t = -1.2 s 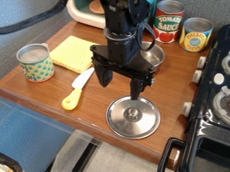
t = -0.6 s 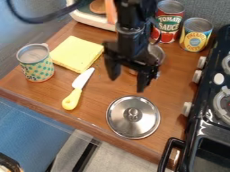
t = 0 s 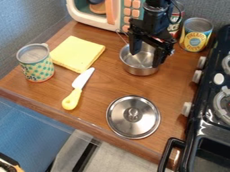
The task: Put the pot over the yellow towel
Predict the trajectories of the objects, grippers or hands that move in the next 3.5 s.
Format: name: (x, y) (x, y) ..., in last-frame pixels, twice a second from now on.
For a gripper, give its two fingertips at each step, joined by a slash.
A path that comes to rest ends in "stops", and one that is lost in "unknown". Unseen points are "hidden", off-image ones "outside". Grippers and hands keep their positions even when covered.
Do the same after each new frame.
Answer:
small steel pot: (141, 57) (141, 57) (137, 58) (131, 60) (114, 46) (93, 31) (72, 34) (66, 42)
black robot gripper: (133, 54)/(155, 67) (134, 63)/(152, 76) (138, 72)/(148, 80) (141, 74)/(146, 78) (127, 58)/(132, 61) (107, 41)/(112, 43) (87, 42)/(92, 44) (80, 51)/(85, 53)

